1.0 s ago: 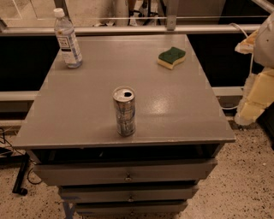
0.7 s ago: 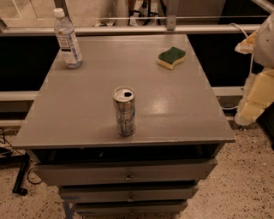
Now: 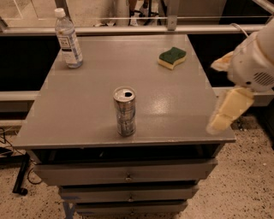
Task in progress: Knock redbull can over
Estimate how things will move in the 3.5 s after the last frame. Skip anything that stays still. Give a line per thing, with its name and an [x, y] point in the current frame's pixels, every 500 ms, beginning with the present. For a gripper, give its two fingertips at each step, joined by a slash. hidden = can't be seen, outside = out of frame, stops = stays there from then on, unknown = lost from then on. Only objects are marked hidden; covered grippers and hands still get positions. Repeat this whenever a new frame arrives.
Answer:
silver and blue Red Bull can: [125, 111] [125, 111] [125, 111] [123, 109] [116, 104] [103, 100] [97, 99] [96, 100]
robot gripper: [211, 130]/[212, 66] [180, 133]/[185, 76] [152, 135]/[161, 83] [128, 132]/[140, 84] [106, 119]/[119, 73] [97, 99]/[111, 56] [108, 90]/[120, 47] [122, 88]/[133, 44]

